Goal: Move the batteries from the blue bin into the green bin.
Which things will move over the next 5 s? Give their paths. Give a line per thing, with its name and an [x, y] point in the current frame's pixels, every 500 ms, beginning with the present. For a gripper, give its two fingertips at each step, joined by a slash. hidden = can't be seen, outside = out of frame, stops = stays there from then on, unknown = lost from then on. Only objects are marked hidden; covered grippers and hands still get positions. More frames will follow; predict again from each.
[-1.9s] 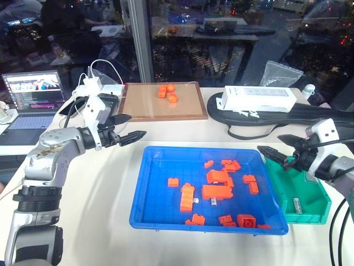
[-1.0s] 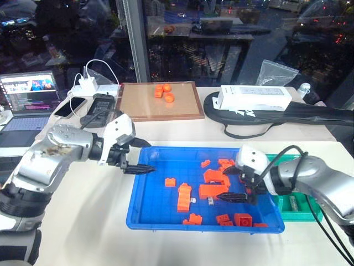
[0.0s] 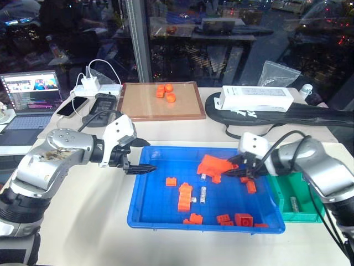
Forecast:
grey battery: [203, 194] [199, 194] [197, 193] [195, 193] [201, 193] [274, 161] [279, 176] hidden hidden [276, 185] hidden
grey battery: [189, 199] [187, 199] [186, 199] [183, 198] stops
long orange brick stack: [218, 164] [231, 165] hidden [233, 164] [234, 164] [235, 164] [232, 164] [232, 164] [232, 164] hidden [233, 163]
stepped orange brick stack: [208, 170] [206, 169] [205, 168] [203, 168] [203, 168] [204, 168] [201, 167] [201, 167] [201, 167] [208, 170] [226, 193]
small orange brick: [216, 178] [214, 177] [213, 177] hidden hidden [213, 175] [211, 174] [211, 174] [211, 174] [219, 180] [239, 203]
left gripper: [150, 144]/[157, 167] [150, 144]/[157, 167] [149, 144]/[157, 167] [147, 144]/[155, 167] [148, 142]/[155, 165] [158, 139]/[165, 160] [162, 138]/[168, 160] [159, 138]/[166, 160] [155, 140]/[162, 161] stops
right gripper: [227, 160]/[223, 173] [229, 157]/[225, 177] [207, 169]/[206, 192] [194, 179]/[193, 201] [198, 184]/[197, 201] [272, 154]/[266, 168] [285, 153]/[275, 172] [243, 155]/[235, 174] [200, 155]/[195, 174] [205, 161]/[202, 176] [222, 185]/[220, 199]

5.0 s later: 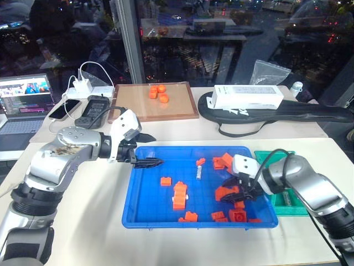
grey battery: [199, 172] [199, 172] [197, 172] [197, 176] [236, 155] [277, 166] hidden hidden hidden hidden hidden
orange brick stack: [179, 197] [179, 197] [178, 197] [178, 197] [181, 197] [177, 197] [176, 198] [178, 197] [178, 196] [203, 178] hidden
left gripper: [157, 140]/[164, 161] [155, 141]/[162, 162] [152, 142]/[159, 164] [151, 142]/[158, 165] [170, 136]/[174, 159] [184, 135]/[185, 159] [172, 140]/[175, 164] [162, 144]/[166, 168] [157, 147]/[162, 171] [159, 147]/[163, 171] [160, 147]/[164, 171]
right gripper: [222, 185]/[220, 199] [204, 165]/[200, 184] [198, 162]/[193, 181] [197, 171]/[195, 179] [238, 153]/[234, 158] [279, 159]/[271, 166] [257, 143]/[243, 161] [192, 171]/[188, 193] [177, 182]/[174, 204] [204, 168]/[198, 186] [201, 164]/[195, 183]

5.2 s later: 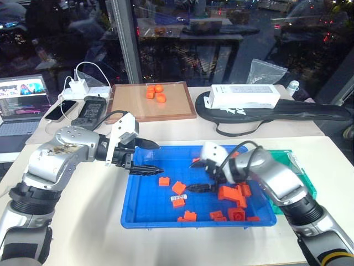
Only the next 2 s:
grey battery: [179, 197] [178, 197] [182, 195] [212, 181] [278, 170]
small orange brick: [178, 203] [176, 203] [172, 203] stops
left gripper: [160, 147]/[164, 171] [160, 147]/[164, 171] [160, 148]/[164, 172] [166, 147]/[168, 172] [180, 140]/[180, 165]
right gripper: [189, 166]/[185, 188] [186, 190]/[185, 205] [182, 189]/[182, 199] [214, 178]/[212, 185] [283, 170]/[278, 175]

